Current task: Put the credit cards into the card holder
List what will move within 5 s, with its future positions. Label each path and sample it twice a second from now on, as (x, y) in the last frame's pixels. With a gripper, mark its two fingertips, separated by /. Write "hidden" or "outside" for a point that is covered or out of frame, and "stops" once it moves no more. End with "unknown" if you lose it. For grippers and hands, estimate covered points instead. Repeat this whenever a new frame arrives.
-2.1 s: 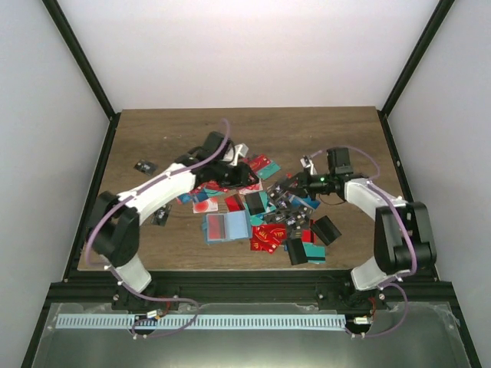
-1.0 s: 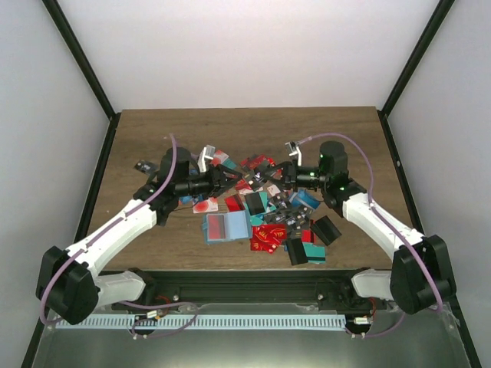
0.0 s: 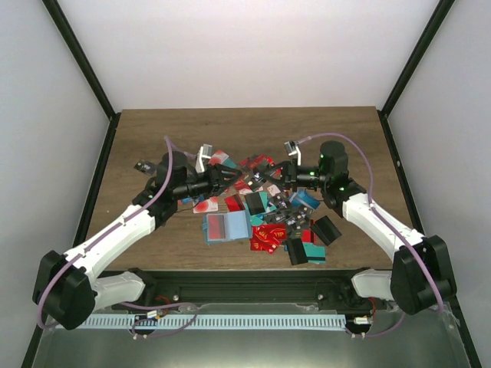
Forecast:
black VIP card: (255, 179) (252, 181) (252, 181) (253, 181) (259, 184) (261, 184) (261, 184) (262, 186) (258, 184) (252, 184) (246, 187)
robot's left gripper: (239, 177)/(242, 173) (242, 178)/(244, 174) (242, 178)/(245, 175) (243, 178)/(243, 178) (249, 178)/(249, 178) (252, 177)/(252, 176) (249, 185)/(249, 185) (250, 184)/(250, 184) (249, 183)/(249, 182) (223, 177)/(227, 169) (228, 189)/(231, 186)
robot's right gripper: (260, 174)/(260, 174) (258, 176)/(258, 176) (258, 176)/(258, 176) (257, 176)/(258, 177) (258, 175)/(267, 184) (279, 194)/(299, 209) (272, 177)/(281, 197) (269, 177)/(273, 197) (265, 182)/(265, 182) (255, 181)/(255, 181) (251, 184)/(251, 184)

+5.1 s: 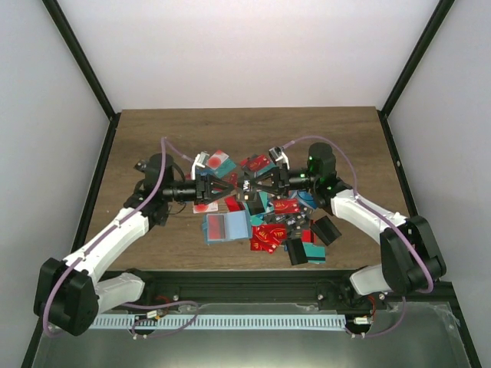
black VIP card: (245, 188) (245, 188) (232, 205) (219, 225) (219, 230) (221, 228) (223, 228) (225, 227) (226, 227) stops
robot's left gripper: (231, 191)/(234, 187) (240, 190)/(240, 190) (229, 205)/(230, 205) (213, 234)/(213, 234) (215, 233)/(215, 233) (217, 232)/(217, 232) (219, 232)/(219, 232) (221, 230)/(221, 230) stops
robot's right gripper: (250, 184)/(250, 184) (250, 183)/(250, 183) (248, 185)/(254, 192) (243, 209)/(253, 215) (245, 215)/(252, 219) (246, 219)/(253, 222) (246, 223)/(253, 226) (245, 224)/(251, 227) stops

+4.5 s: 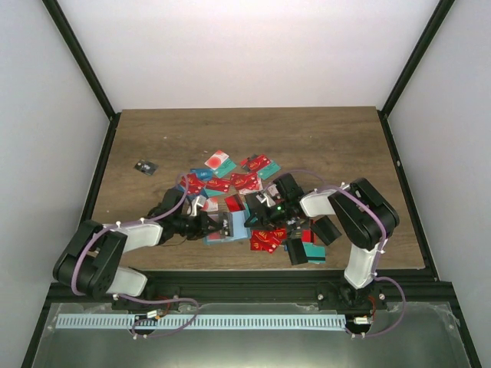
black VIP card: (226, 225) (229, 225) (230, 226) (229, 226) (229, 225) (228, 226) (229, 226) (230, 226) (226, 227) (217, 228) (213, 229)
robot's left gripper: (221, 227)/(222, 227) (224, 230)/(224, 229) (225, 231)/(225, 231) (225, 232)/(228, 230) (218, 231)/(228, 226) (221, 229)/(221, 228) (222, 231)/(223, 231) (224, 231)/(225, 231) (221, 224)/(226, 223) (194, 222)/(204, 219) (188, 206)/(199, 202)
robot's right gripper: (245, 226)/(250, 228) (243, 226)/(248, 229) (241, 227)/(245, 229) (240, 226)/(245, 228) (238, 220)/(243, 223) (235, 215)/(241, 218) (235, 218)/(240, 221) (233, 221)/(238, 224) (225, 220)/(230, 222) (203, 219)/(211, 222) (194, 201)/(204, 203)

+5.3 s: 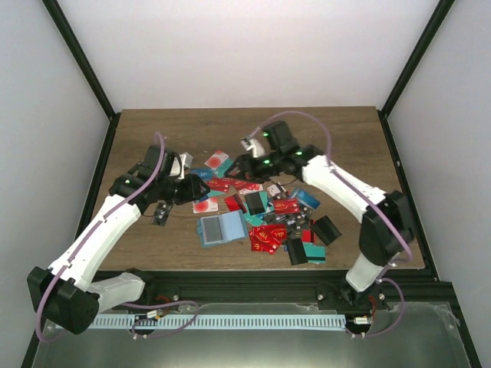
red VIP card: (265, 241) (265, 241) (265, 241) (265, 241) (265, 241) (267, 243) (268, 242) (269, 239) (270, 220) (265, 188) (261, 162)
robot's left gripper: (199, 193)/(209, 190) (233, 199)/(240, 198) (251, 233)/(255, 233) (251, 236)/(255, 236) (254, 234)/(258, 234) (258, 236)/(261, 237) (258, 237)/(261, 237) (251, 231)/(255, 231) (239, 197)/(252, 197) (227, 171)/(238, 163) (231, 164)/(237, 154)
robot's right gripper: (225, 175)/(236, 178) (274, 208)/(287, 215) (274, 246)/(285, 256) (272, 247)/(281, 257) (272, 241)/(280, 251) (270, 241)/(277, 249) (275, 248)/(277, 250) (276, 245)/(277, 245) (272, 221)/(272, 222) (269, 190)/(269, 191) (266, 165)/(266, 166)

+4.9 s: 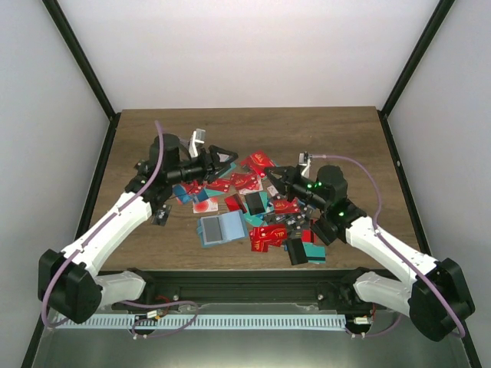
red VIP card: (261, 163) (261, 152) (256, 153) (255, 154) (254, 155) (246, 167) (228, 199) (217, 220) (214, 227) stops
robot's left gripper: (231, 165)/(237, 155) (233, 159)/(237, 150) (244, 160)/(248, 153) (249, 158)/(250, 155) (251, 155)/(251, 154) (241, 163)/(242, 162) (223, 193)/(223, 193) (214, 220)/(214, 220) (211, 227)/(212, 227) (213, 225)/(213, 225) (215, 225)/(215, 225)
robot's right gripper: (266, 168)/(266, 169) (265, 159)/(265, 159) (261, 160)/(261, 160) (259, 161)/(259, 162) (259, 161)/(259, 162) (254, 168)/(257, 176) (249, 184)/(256, 191) (247, 196)/(255, 201) (245, 210)/(251, 213) (244, 217)/(249, 219) (247, 223)/(251, 225)

